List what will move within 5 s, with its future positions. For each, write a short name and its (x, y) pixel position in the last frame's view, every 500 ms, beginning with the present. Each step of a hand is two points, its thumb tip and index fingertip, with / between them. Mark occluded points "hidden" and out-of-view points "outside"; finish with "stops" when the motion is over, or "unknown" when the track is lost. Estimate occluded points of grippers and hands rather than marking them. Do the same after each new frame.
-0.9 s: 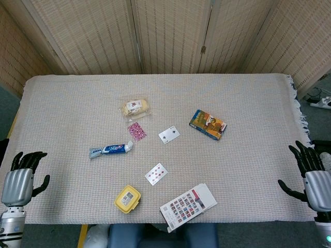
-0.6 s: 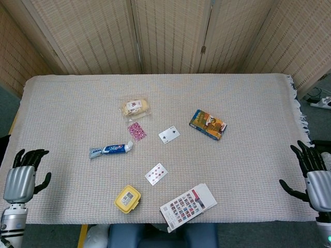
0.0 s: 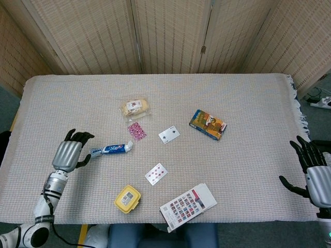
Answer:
blue toothpaste tube: (111, 150) (111, 150) (110, 148) (110, 149) (110, 148) (113, 147) (128, 154) (142, 164) (146, 166) (149, 166) (151, 164)
left robot hand: (89, 155)/(94, 136) (109, 158)/(114, 136) (99, 151)/(102, 131) (103, 152)/(106, 138) (105, 151)/(106, 142) (110, 151)/(110, 144) (125, 159)/(125, 150) (138, 169)/(139, 160) (143, 171)/(144, 161) (145, 171)/(145, 162) (147, 170)/(147, 160)
right robot hand: (280, 176)/(290, 142) (282, 177)/(292, 142) (281, 178)/(291, 144) (282, 179)/(293, 144) (281, 178)/(292, 144) (268, 176)/(273, 140) (230, 172)/(224, 139) (194, 171)/(180, 148) (184, 177)/(170, 154) (184, 179)/(170, 157) (186, 177)/(173, 154)

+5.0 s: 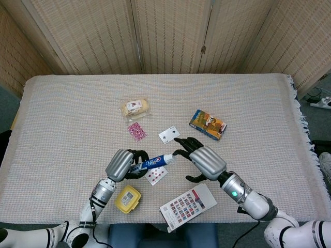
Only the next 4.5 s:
blue toothpaste tube: (151, 164) (152, 159) (154, 161) (154, 161) (152, 160) (149, 159) (148, 157) (146, 155) (129, 154) (121, 149)
left robot hand: (147, 170)/(147, 160) (149, 167)/(150, 156) (152, 169)/(152, 158) (152, 169)/(152, 157) (152, 167)/(150, 154) (150, 165)/(148, 153) (148, 164)/(146, 152) (145, 162)/(144, 150) (126, 159)/(128, 149) (113, 154)/(118, 136)
right robot hand: (186, 177)/(173, 154) (178, 179)/(162, 143) (159, 188)/(143, 143) (154, 185)/(139, 141) (147, 186)/(133, 140) (146, 186)/(133, 140) (151, 182)/(139, 135) (162, 174)/(152, 127) (193, 167)/(189, 121) (208, 169)/(207, 124)

